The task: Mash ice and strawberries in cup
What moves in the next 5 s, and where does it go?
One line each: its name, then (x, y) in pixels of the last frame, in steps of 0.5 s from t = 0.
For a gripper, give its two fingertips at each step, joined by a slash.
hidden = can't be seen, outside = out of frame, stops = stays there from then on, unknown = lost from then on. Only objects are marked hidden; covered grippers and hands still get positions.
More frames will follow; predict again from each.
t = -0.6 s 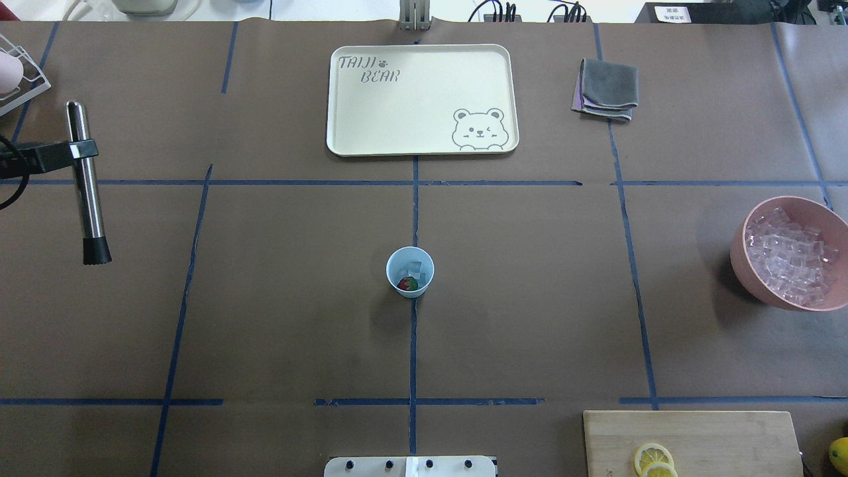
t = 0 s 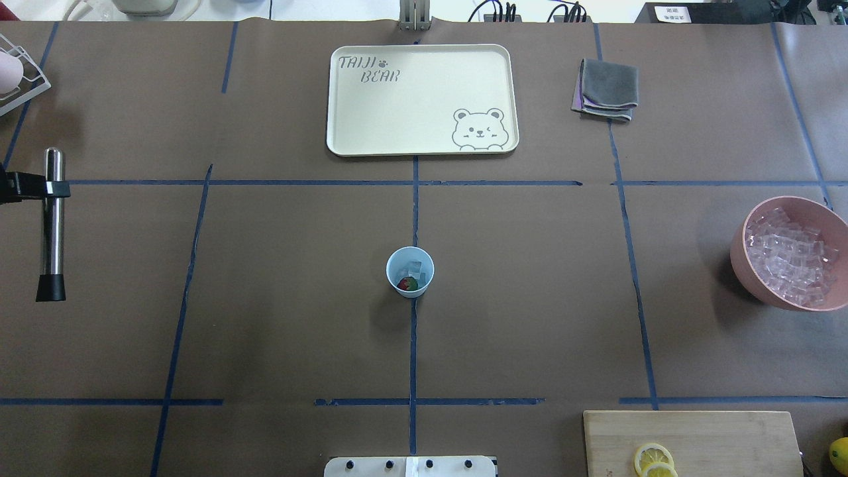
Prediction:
steel muddler with black tip: (52, 227) hidden hidden hidden (1, 225) (1, 226) (1, 227) (3, 235) (5, 241) stops
robot's left gripper: (35, 200)/(48, 198) (3, 224)/(17, 221) outside outside outside outside outside outside outside outside/(1, 239) outside

